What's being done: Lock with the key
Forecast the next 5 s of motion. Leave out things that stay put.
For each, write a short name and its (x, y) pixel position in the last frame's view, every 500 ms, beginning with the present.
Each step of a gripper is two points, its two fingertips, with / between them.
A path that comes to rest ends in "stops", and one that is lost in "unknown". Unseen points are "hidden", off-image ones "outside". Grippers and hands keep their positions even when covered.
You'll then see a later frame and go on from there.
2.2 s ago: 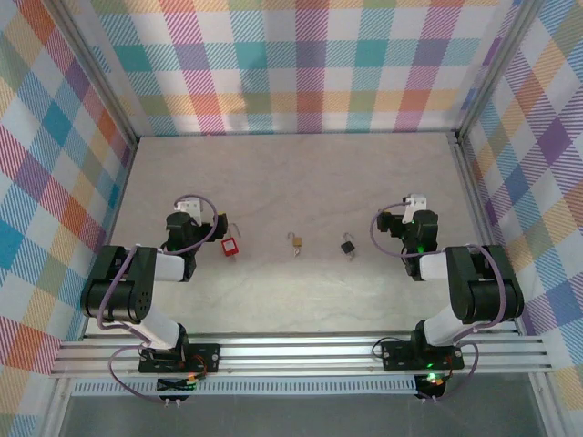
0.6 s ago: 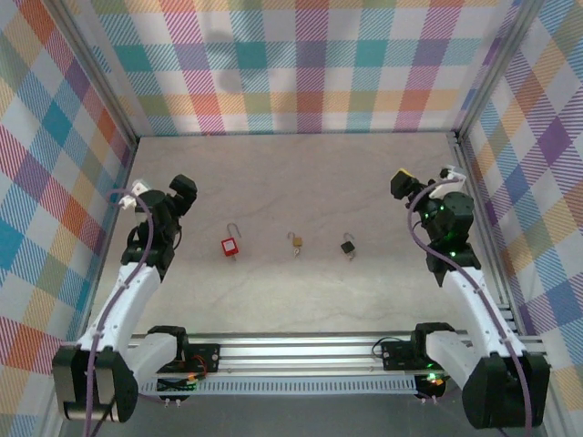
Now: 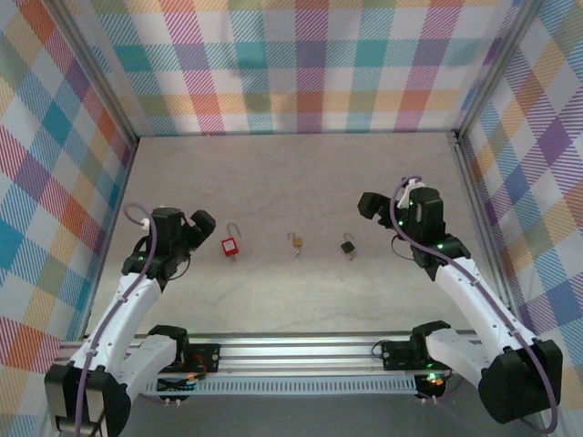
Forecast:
robot's left gripper: (185, 243)/(207, 221) (203, 252)/(232, 236) (210, 253)/(238, 239) (214, 255)/(239, 244) (217, 257)/(238, 247) (219, 255)/(237, 247) (219, 255)/(234, 249) (220, 254)/(231, 250) (235, 251)/(246, 247) (260, 244)/(271, 243) (241, 244)/(253, 249)
robot's right gripper: (365, 197)/(392, 206) (345, 215)/(375, 219) (338, 220)/(369, 220) (332, 222)/(363, 220) (329, 224)/(360, 220) (328, 224)/(359, 220) (327, 225)/(359, 220) (326, 226)/(358, 221) (323, 230)/(354, 223) (318, 229)/(349, 224) (320, 229)/(349, 228)

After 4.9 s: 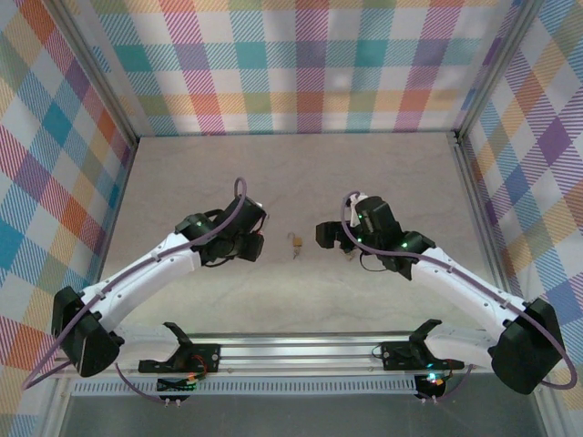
robot's left gripper: (243, 241)/(255, 245) (260, 238)/(269, 246) (275, 236)/(284, 245) (282, 238)/(290, 247) (286, 243)/(293, 253) (281, 240)/(289, 250) (281, 241)/(289, 250) (284, 243)/(292, 253) stops
robot's right gripper: (320, 230)/(350, 227) (312, 228)/(336, 232) (309, 237)/(325, 243) (310, 235)/(325, 242) (313, 231)/(324, 237) (310, 235)/(321, 241) (309, 234)/(319, 240) (309, 235)/(316, 240) (310, 236)/(314, 239) (311, 234)/(315, 236) (312, 232)/(313, 233)

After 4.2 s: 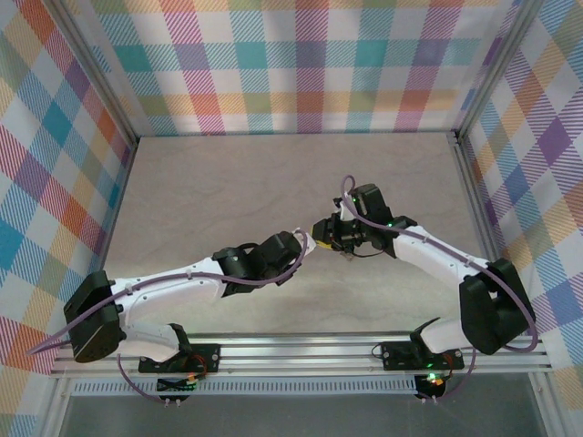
red padlock: hidden hidden hidden (302, 248) (298, 248) (296, 249) (293, 248) (291, 246) (289, 243) (286, 240) (282, 235)
robot's left gripper: (287, 246)/(294, 257) (285, 245)/(293, 256) (286, 246)/(294, 256) (287, 247)/(295, 258) (285, 249)/(293, 260) (284, 249)/(292, 260) (282, 248)/(290, 258) (280, 245)/(288, 256) (278, 243)/(287, 253) (276, 240)/(285, 251) (273, 235)/(282, 245)
robot's right gripper: (310, 236)/(314, 239) (312, 233)/(314, 235) (313, 231)/(313, 232) (313, 232)/(313, 232) (309, 235)/(309, 235) (307, 236)/(307, 236) (304, 235)/(304, 235) (302, 234)/(302, 233) (299, 232)/(299, 232) (297, 229)/(297, 229) (293, 223)/(293, 223)

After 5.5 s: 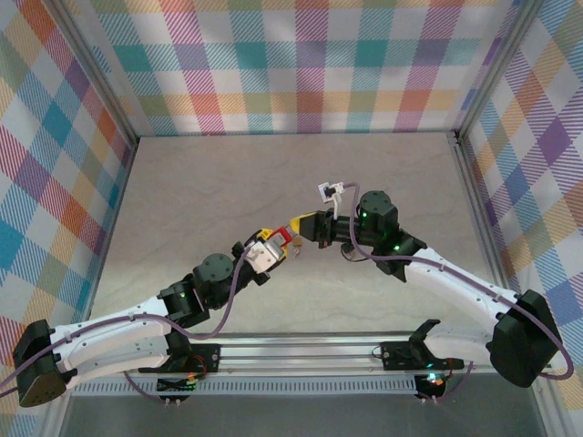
red padlock: (284, 234) (284, 233) (285, 233) (290, 235) (295, 237) (301, 239) (302, 239) (304, 241) (305, 242) (307, 240) (318, 231)
robot's left gripper: (275, 233)/(284, 244) (276, 231)/(285, 242) (278, 228)/(287, 239) (282, 229)/(290, 240) (285, 233)/(293, 244) (289, 238)/(297, 250) (292, 239)/(300, 251) (294, 241)/(302, 253) (295, 242)/(302, 253) (293, 242)/(301, 254) (284, 231)/(297, 250)
robot's right gripper: (290, 225)/(290, 225) (286, 230)/(289, 228) (287, 228)/(296, 222) (294, 236)/(306, 230) (301, 237)/(314, 233) (297, 245)/(306, 240) (297, 247)/(303, 244) (298, 246)/(302, 244) (299, 246)/(301, 245) (299, 245)/(301, 244) (313, 236)/(316, 235)

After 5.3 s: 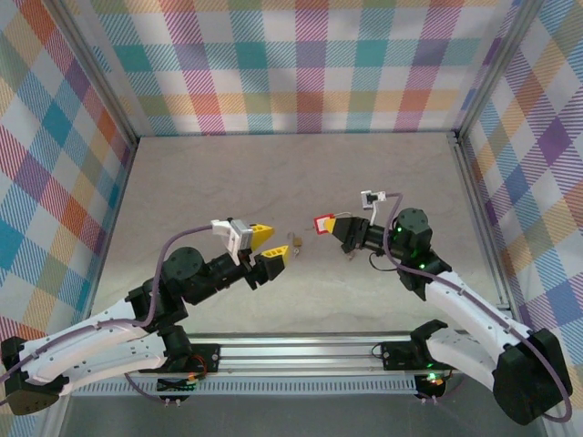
small silver key: (311, 229) (310, 231) (309, 232) (309, 234) (309, 234) (309, 235) (309, 235) (310, 236) (311, 238) stops
robot's left gripper: (273, 230)/(287, 246) (273, 221)/(284, 221) (293, 224)/(296, 220) (301, 232)/(305, 227) (305, 232)/(307, 228) (307, 233)/(308, 228) (308, 234)/(310, 230) (309, 235)/(310, 232) (311, 238)/(312, 235) stops

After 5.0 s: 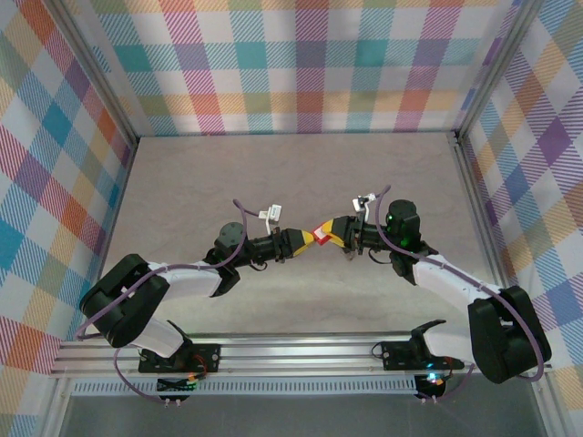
red padlock: (328, 229) (326, 227) (326, 224) (327, 221) stops
small silver key: (312, 241) (310, 240) (310, 235) (310, 232) (311, 230) stops
robot's left gripper: (314, 240)/(314, 239) (316, 242)/(317, 241) (318, 241)/(318, 240) (314, 232)/(315, 230) (313, 227)/(313, 226) stops
robot's right gripper: (323, 228)/(323, 231) (323, 225)/(323, 227) (324, 221)/(324, 223) (324, 219)/(325, 221) (325, 218)/(326, 220) (326, 217)/(326, 219) (326, 217)/(326, 219) (323, 219)/(324, 224) stops

